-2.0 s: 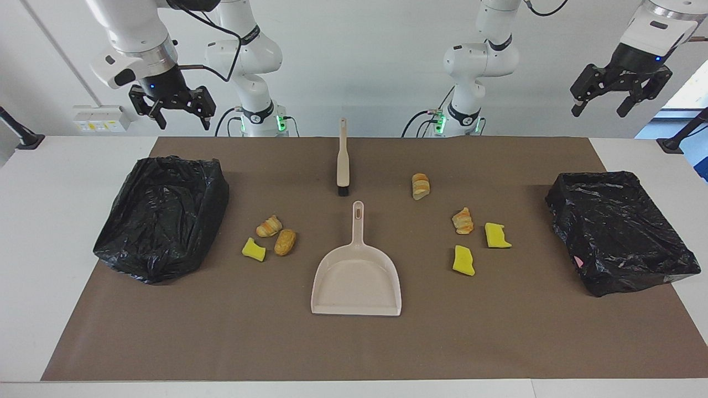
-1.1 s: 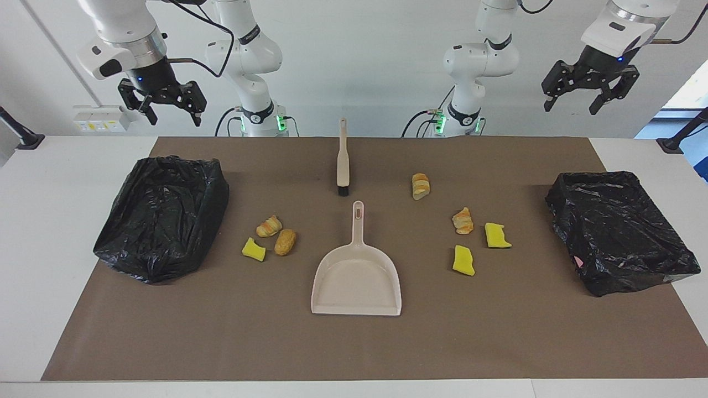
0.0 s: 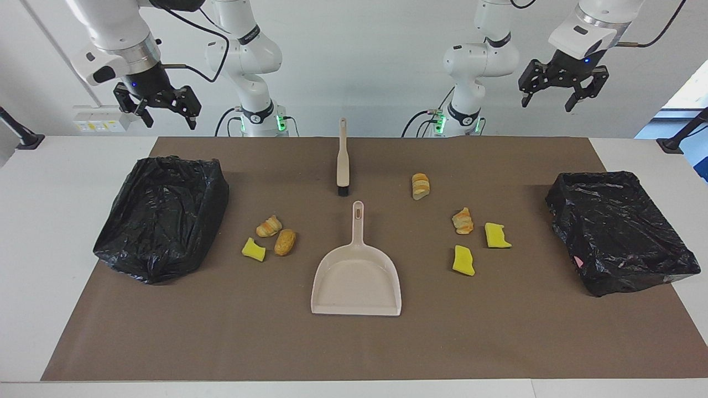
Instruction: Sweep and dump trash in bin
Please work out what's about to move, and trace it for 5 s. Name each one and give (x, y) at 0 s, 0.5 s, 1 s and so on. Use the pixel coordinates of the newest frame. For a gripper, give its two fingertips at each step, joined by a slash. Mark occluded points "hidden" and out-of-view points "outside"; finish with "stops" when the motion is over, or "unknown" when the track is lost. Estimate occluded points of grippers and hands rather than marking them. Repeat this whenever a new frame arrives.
robot's left gripper: (527, 104)/(568, 108) (509, 107)/(549, 112) (484, 112)/(522, 120) (404, 119)/(437, 123) (357, 123)/(386, 126) (339, 128)/(366, 132) (332, 129)/(358, 133) (332, 137)/(357, 142) (328, 132)/(352, 138) (337, 136)/(345, 138) (346, 136)/(353, 137)
robot's right gripper: (152, 125)/(192, 127) (153, 125)/(192, 127) (153, 126)/(193, 128) (155, 127)/(195, 129) (187, 149)/(225, 148) (233, 191)/(269, 188) (293, 215)/(326, 216) (326, 228)/(358, 230) (339, 225)/(371, 224) (343, 228)/(368, 226) (350, 227)/(360, 226)

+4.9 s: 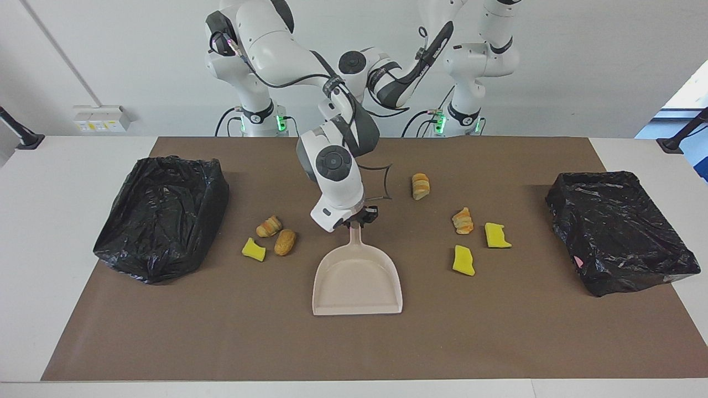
beige dustpan: (357, 272) (350, 272) (339, 266) (314, 234) (323, 228) (332, 224) (337, 220) stops
beige hand brush: hidden hidden (385, 163) (462, 203) (497, 226) (523, 225) (523, 222) (527, 219) (500, 209) (465, 200) (436, 195)
croissant piece: (462, 221) (462, 221) (462, 221) (462, 221) (462, 221) (462, 221) (462, 221) (462, 221) (458, 219) (438, 211) (414, 204)
yellow sponge piece: (497, 235) (497, 235) (497, 235) (497, 235) (497, 235) (497, 235) (497, 235) (495, 235) (483, 228) (457, 221) (429, 217)
robot's left gripper: (342, 136)/(349, 137) (376, 131)/(384, 132) (413, 146)/(422, 146) (465, 177)/(474, 177) (507, 192)/(517, 194) (524, 190)/(533, 193) (523, 188)/(532, 190) (515, 193)/(524, 193) (489, 181)/(497, 181) (442, 173)/(450, 171) (408, 172)/(415, 169)
robot's right gripper: (350, 227)/(360, 226) (338, 223)/(348, 222) (298, 198)/(309, 196) (279, 188)/(288, 182) (274, 201)/(282, 193) (286, 204)/(291, 196) (292, 206)/(296, 197) stops

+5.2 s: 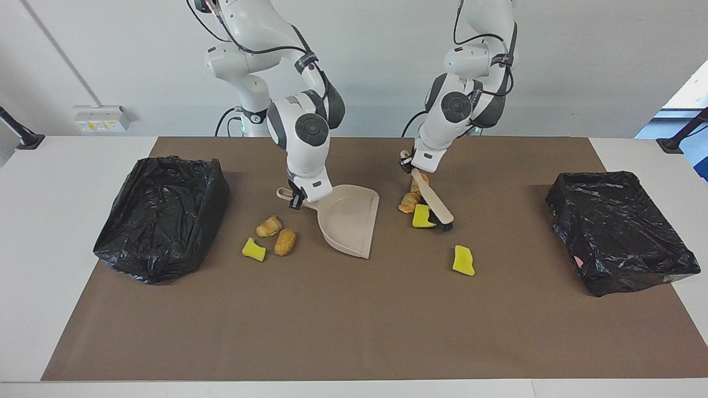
beige hand brush: (429, 195) (429, 191) (446, 173) (441, 170) (427, 175) (408, 178) (382, 182) (374, 187) (410, 204) (411, 208) (391, 203)
striped bread roll piece: (419, 185) (419, 185) (419, 185) (416, 187) (411, 191) (397, 196) (366, 207) (332, 222) stops
croissant piece: (409, 202) (409, 202) (410, 202) (409, 205) (405, 209) (396, 217) (382, 229) (377, 235) (377, 235) (377, 235) (368, 232)
yellow sponge piece: (423, 217) (423, 223) (425, 223) (425, 223) (425, 223) (418, 224) (404, 226) (397, 226) (396, 226) (391, 224) (372, 212)
robot's left gripper: (406, 174)/(413, 171) (412, 159)/(419, 156) (424, 141)/(431, 137) (411, 143)/(418, 140) (398, 155)/(405, 152) (387, 157)/(395, 157) (364, 159)/(372, 160) (366, 154)/(374, 155) (409, 177)/(417, 177) (417, 187)/(425, 188) (385, 171)/(392, 173)

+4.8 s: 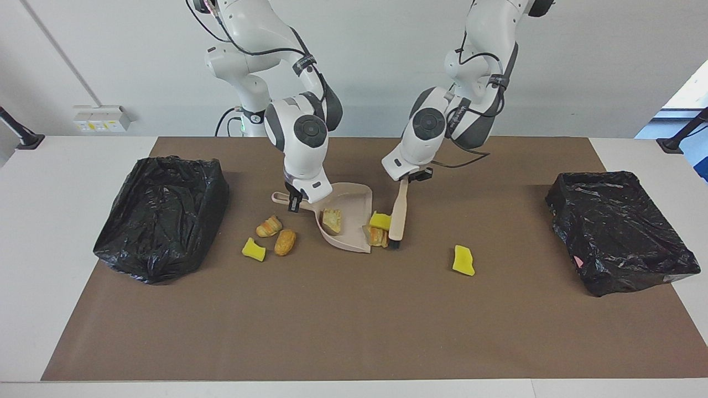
beige hand brush: (399, 208) (379, 197) (386, 193) (469, 231) (491, 248) (453, 233) (402, 212) (368, 197) (365, 190) (371, 180) (369, 166)
croissant piece: (376, 235) (356, 228) (351, 223) stops
yellow sponge piece: (382, 221) (357, 199) (356, 196) (358, 197) (358, 197) (358, 197) (356, 196) stops
yellow sponge piece: (464, 261) (464, 261) (464, 261) (464, 261) (461, 260) (437, 248) (390, 230) (361, 220) (360, 217) (361, 211) (361, 204)
robot's left gripper: (398, 179)/(406, 181) (377, 164)/(385, 166) (401, 165)/(410, 167) (459, 199)/(468, 199) (486, 216)/(495, 217) (450, 199)/(458, 202) (390, 179)/(398, 180) (365, 168)/(372, 170) (369, 156)/(377, 158) (376, 138)/(384, 140) (372, 128)/(379, 129)

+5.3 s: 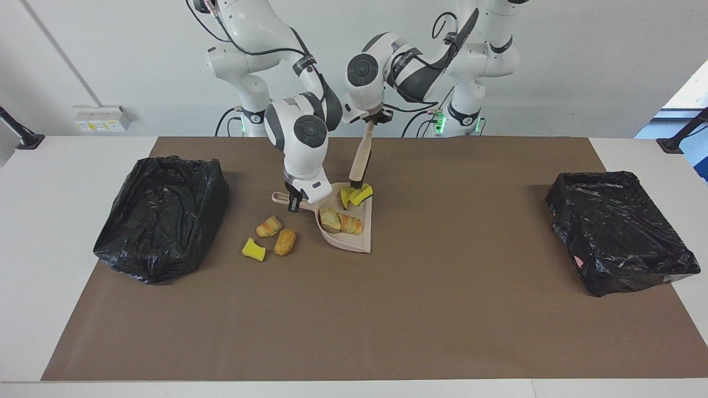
beige dustpan: (337, 214) (337, 214) (337, 214) (337, 214) (337, 214) (337, 214) (333, 218) (321, 224) (302, 229) (254, 212) (177, 192)
beige hand brush: (362, 153) (349, 147) (350, 142) (369, 135) (370, 138) (370, 142) stops
striped bread roll piece: (330, 220) (330, 220) (330, 220) (330, 220) (330, 220) (330, 220) (325, 222) (310, 227) (288, 231) (241, 215) (163, 194)
croissant piece: (351, 226) (351, 226) (351, 226) (351, 226) (351, 226) (351, 226) (346, 228) (332, 234) (310, 240) (262, 223) (181, 203)
yellow sponge piece: (350, 197) (352, 196) (352, 196) (352, 196) (352, 196) (352, 196) (349, 199) (339, 204) (323, 208) (279, 191) (200, 173)
yellow sponge piece: (361, 195) (371, 205) (371, 205) (371, 205) (371, 205) (371, 205) (367, 208) (358, 216) (343, 222) (296, 205) (209, 184)
robot's left gripper: (367, 121)/(375, 123) (356, 116)/(363, 118) (365, 112)/(372, 113) (362, 113)/(369, 113) (361, 119)/(368, 119) (362, 120)/(369, 120) (362, 121)/(369, 121) (363, 121)/(370, 121) (359, 122)/(374, 123) (360, 133)/(385, 136) (393, 153)/(422, 157)
robot's right gripper: (293, 209)/(295, 200) (293, 209)/(295, 200) (293, 209)/(295, 200) (293, 209)/(295, 200) (293, 209)/(295, 200) (293, 209)/(295, 200) (291, 210)/(294, 201) (281, 213)/(285, 205) (248, 214)/(254, 205) (188, 191)/(195, 182) (114, 173)/(123, 164)

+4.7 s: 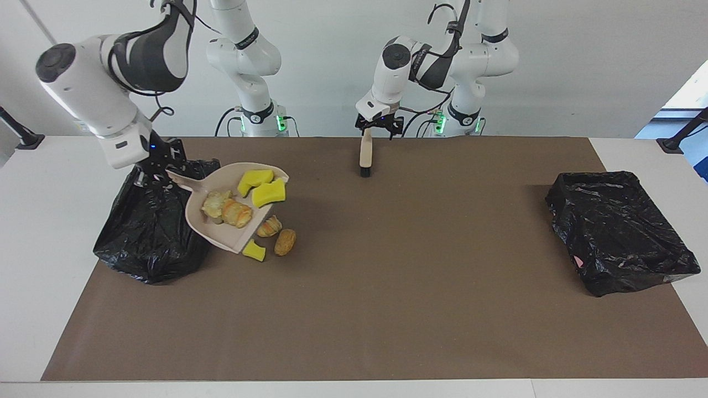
beige dustpan: (229, 202) (154, 188) (129, 186) (110, 189) (104, 197) (93, 189) (80, 175) (127, 188) (210, 217) (236, 231) (300, 247)
striped bread roll piece: (216, 205) (140, 189) (113, 186) (113, 193) (142, 208) (161, 216) (173, 219) stops
croissant piece: (237, 213) (156, 199) (134, 198) (135, 205) (162, 217) (163, 219) (148, 217) stops
yellow sponge piece: (254, 180) (176, 169) (149, 168) (142, 173) (156, 183) (156, 188) stops
yellow sponge piece: (269, 193) (183, 180) (159, 180) (156, 188) (171, 199) stops
robot's left gripper: (367, 139)/(393, 143) (407, 157)/(439, 162) (484, 145)/(520, 148) (532, 121)/(572, 127) (537, 125)/(578, 130) (535, 122)/(576, 128) (542, 122)/(583, 127) stops
robot's right gripper: (163, 186)/(170, 176) (95, 168)/(104, 159) (49, 161)/(58, 152) (44, 167)/(51, 158) (39, 171)/(46, 161) (21, 162)/(29, 152) (10, 139)/(19, 129) (88, 160)/(98, 152) (169, 175)/(180, 169) (239, 190)/(250, 187) (298, 199)/(309, 198)

